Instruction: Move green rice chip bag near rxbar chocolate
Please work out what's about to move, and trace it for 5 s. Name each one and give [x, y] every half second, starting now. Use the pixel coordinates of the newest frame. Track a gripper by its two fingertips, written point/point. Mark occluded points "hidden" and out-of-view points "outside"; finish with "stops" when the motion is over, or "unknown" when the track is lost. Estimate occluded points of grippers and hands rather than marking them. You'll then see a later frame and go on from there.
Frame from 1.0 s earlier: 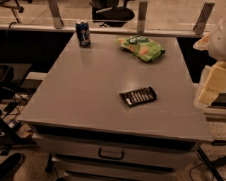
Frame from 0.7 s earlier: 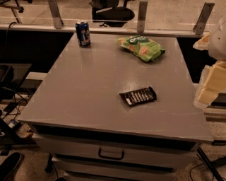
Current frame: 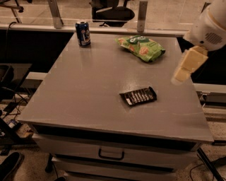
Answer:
green rice chip bag: [142, 48] [142, 48] [142, 48] [142, 48] [142, 48] [140, 48] [139, 51] [138, 54] [138, 59] [137, 69] [137, 74]
robot gripper: [175, 82]/[184, 37] [160, 66]/[176, 34] [152, 60]/[169, 34] [147, 57]/[163, 35] [143, 57]/[158, 37] [142, 57]/[152, 41] [143, 57]/[150, 44] [145, 57]/[151, 47] [149, 62]/[153, 53] [149, 72]/[153, 62] [149, 76]/[153, 66]

